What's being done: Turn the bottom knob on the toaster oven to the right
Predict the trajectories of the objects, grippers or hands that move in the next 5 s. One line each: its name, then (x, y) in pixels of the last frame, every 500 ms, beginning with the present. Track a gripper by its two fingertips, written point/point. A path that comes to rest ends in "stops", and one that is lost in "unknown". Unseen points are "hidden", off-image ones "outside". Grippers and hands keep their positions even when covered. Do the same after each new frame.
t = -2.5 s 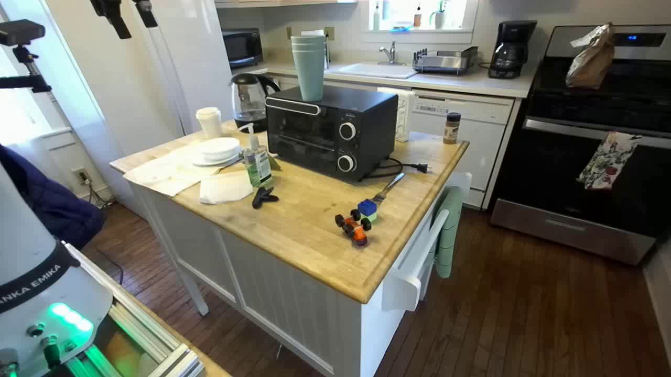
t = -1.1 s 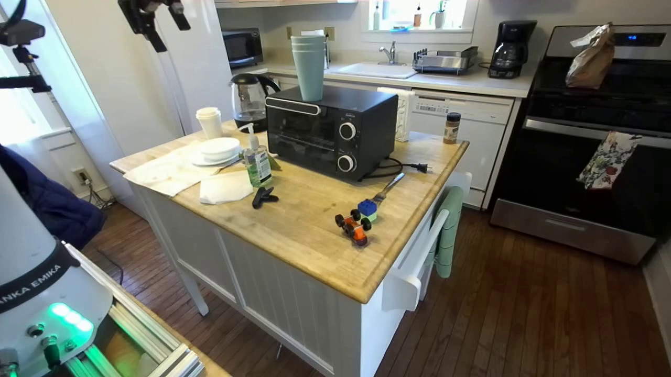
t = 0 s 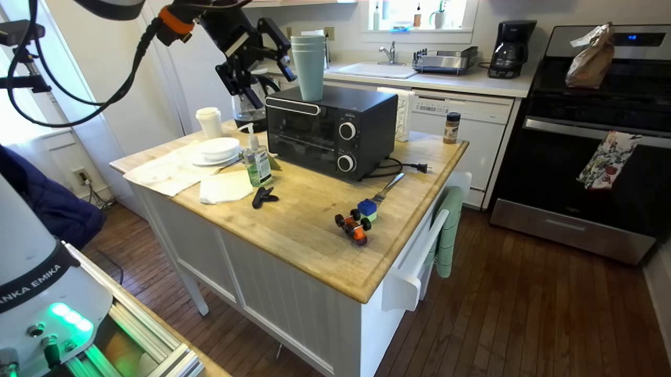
gripper: (292, 79)/(263, 105) (294, 85)/(264, 110) (302, 117)/(272, 130) (297, 149)/(266, 154) (311, 157)/(281, 164) (332, 167)/(304, 176) (343, 170)/(317, 177) (351, 161)/(325, 169) (353, 158)/(330, 167) (355, 161)/(334, 169) (355, 161)/(337, 168)

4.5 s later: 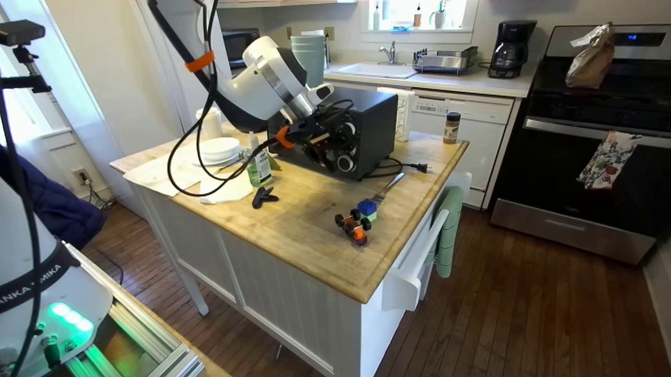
gripper: (355, 161)/(334, 169) (355, 161)/(337, 168) (352, 163)/(340, 167) (352, 163)/(340, 168) (352, 165)/(340, 167) (352, 166)/(340, 167) (351, 169)/(340, 167) (359, 178)/(340, 173) (364, 172)/(340, 171) (363, 160)/(338, 165) (362, 157)/(337, 164)

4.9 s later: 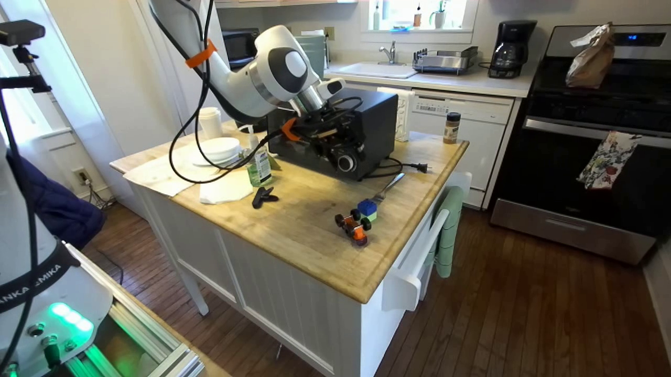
gripper: (362, 158)/(338, 164) (361, 150)/(337, 161) (350, 161)/(328, 174) (350, 159)/(328, 173) (351, 160)/(333, 172) (350, 159)/(337, 169) stops

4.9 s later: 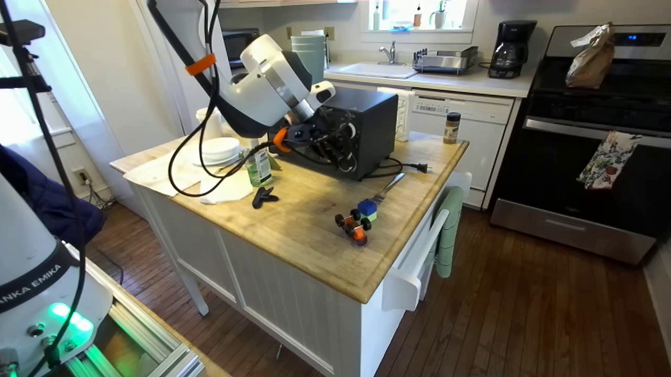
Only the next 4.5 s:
gripper: (351, 164)/(339, 165) (350, 165)/(339, 165) (350, 165)/(339, 164) (355, 173)/(337, 170) (358, 172)/(336, 168) (359, 159)/(337, 158) (359, 147)/(336, 148) (354, 138)/(330, 139) (352, 129)/(327, 131) (349, 120)/(322, 121)

